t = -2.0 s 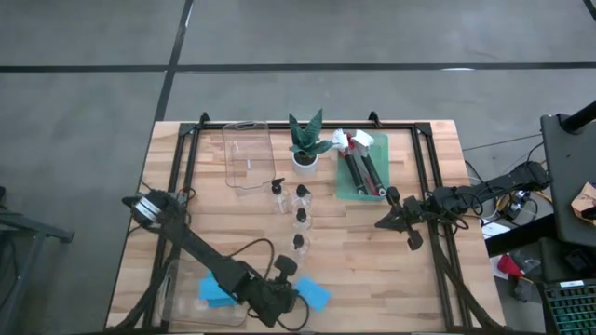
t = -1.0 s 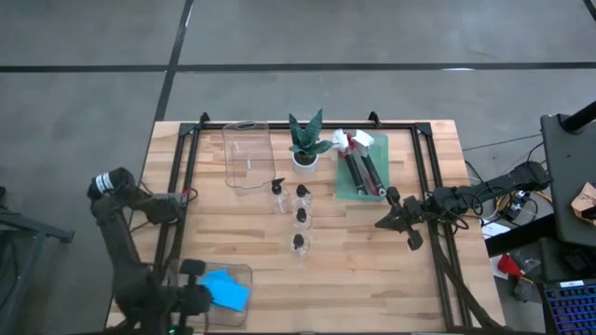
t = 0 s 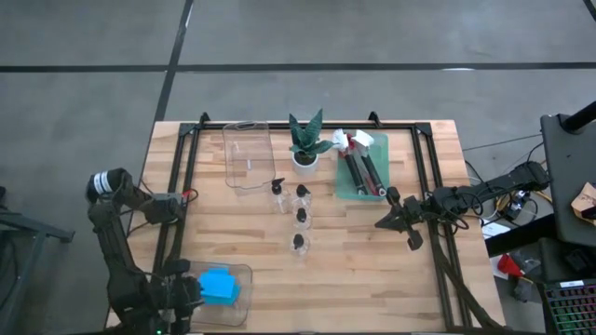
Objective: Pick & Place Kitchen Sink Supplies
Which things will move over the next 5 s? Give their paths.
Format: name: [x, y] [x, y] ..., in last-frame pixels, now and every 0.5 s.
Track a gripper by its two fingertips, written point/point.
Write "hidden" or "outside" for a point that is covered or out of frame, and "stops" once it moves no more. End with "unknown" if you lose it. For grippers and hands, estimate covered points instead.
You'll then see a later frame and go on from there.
robot's left gripper: [202, 293]/[202, 304] [229, 253]/[232, 266] [247, 201]/[256, 216] [263, 192]/[271, 207] [262, 196]/[269, 210] [265, 184]/[271, 197] [269, 183]/[274, 196] [276, 183]/[282, 196] [281, 182]/[286, 194] [281, 183]/[284, 190] [269, 178]/[271, 185]

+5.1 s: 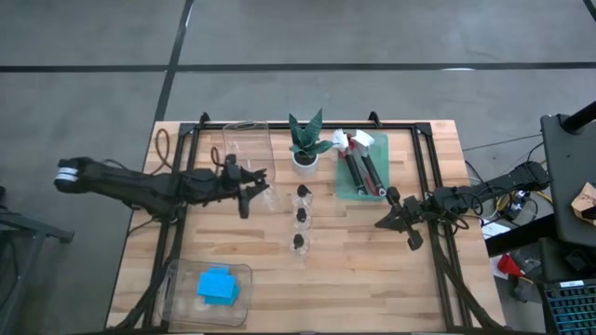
clear pump bottle: [267, 190] [259, 169] [254, 149] [251, 146] stops
robot's left gripper: [265, 175]/[268, 183] [253, 150]/[258, 158] [247, 123]/[250, 125] [250, 123]/[250, 123] [254, 128]/[255, 128] [273, 155]/[277, 168] [288, 172]/[288, 188] [301, 175]/[299, 190] [304, 181]/[302, 195] [305, 185]/[304, 194] [305, 186]/[304, 192]

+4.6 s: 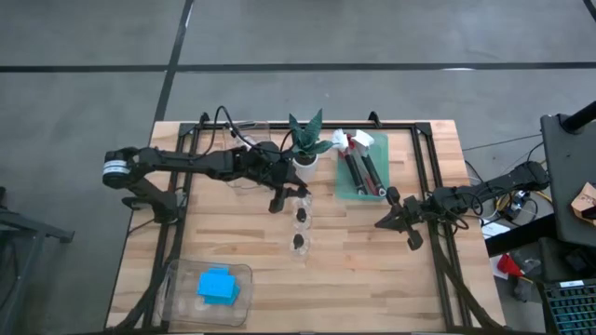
clear pump bottle: [302, 199] [295, 196] [288, 192] [271, 176] [253, 160] [243, 160] [239, 161] [236, 160] stops
robot's left gripper: [305, 186]/[304, 193] [305, 185]/[304, 191] [293, 180]/[292, 186] [267, 160]/[267, 166] [250, 143]/[251, 148] [242, 141]/[244, 146] [235, 143]/[238, 147] [225, 138]/[230, 141] [224, 138]/[229, 140] [221, 129]/[232, 134] [251, 156]/[252, 168]

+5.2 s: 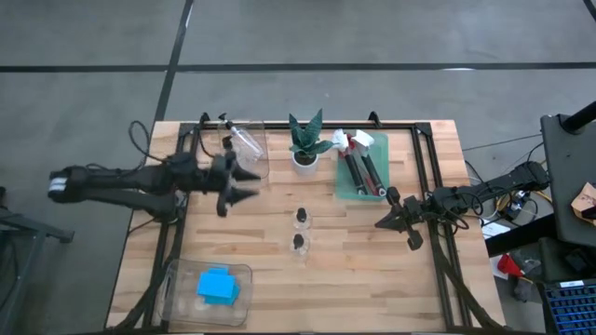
clear pump bottle: [299, 247] [299, 247] [299, 247] [300, 247] [300, 247] [300, 246] [288, 232] [276, 218] [257, 190] [238, 161] [238, 163]
robot's left gripper: [259, 176]/[258, 189] [279, 221]/[276, 236] [291, 229]/[289, 245] [299, 233]/[297, 249] [302, 231]/[301, 246] [302, 237]/[302, 240] [302, 237]/[302, 238] [284, 224]/[284, 225] [248, 164]/[248, 165] [232, 140]/[233, 141] [232, 148]/[233, 149]

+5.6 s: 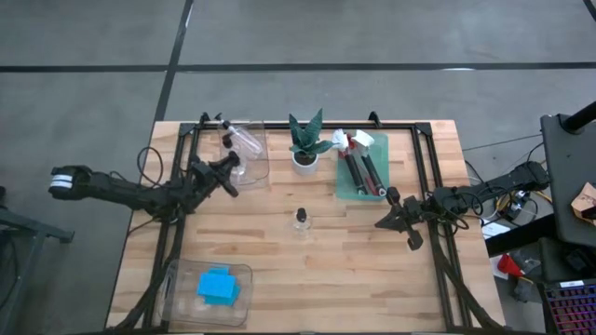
clear pump bottle: [302, 221] [302, 221] [302, 221] [302, 221] [302, 221] [302, 221] [302, 221] [301, 221] [300, 216] [296, 211] [285, 204]
robot's left gripper: [233, 156]/[234, 157] [232, 156]/[238, 160] [235, 164]/[243, 172] [233, 171]/[242, 180] [261, 199]/[265, 213] [290, 212]/[294, 227] [297, 205]/[301, 219] [302, 203]/[305, 217] [304, 208]/[304, 208] [291, 194]/[291, 195] [265, 158]/[265, 158]

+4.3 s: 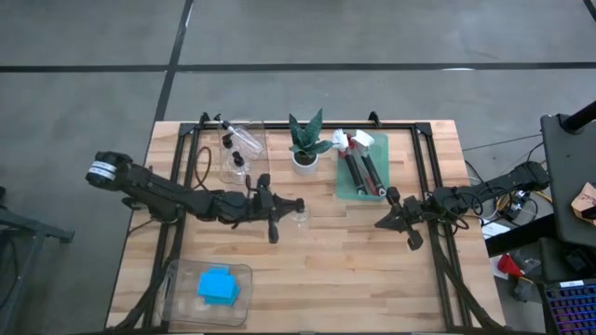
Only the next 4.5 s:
clear pump bottle: [300, 213] [290, 207] [288, 198] [298, 199] [295, 200] [293, 198] [291, 195] [286, 192] [282, 193] [283, 197]
robot's left gripper: [300, 203]/[300, 203] [271, 166]/[271, 167] [276, 173]/[276, 173] [297, 180]/[300, 194] [314, 189]/[316, 204] [314, 184]/[317, 199] [313, 185]/[316, 199] [310, 181]/[313, 195] [305, 190]/[306, 199] [307, 196]/[307, 201]

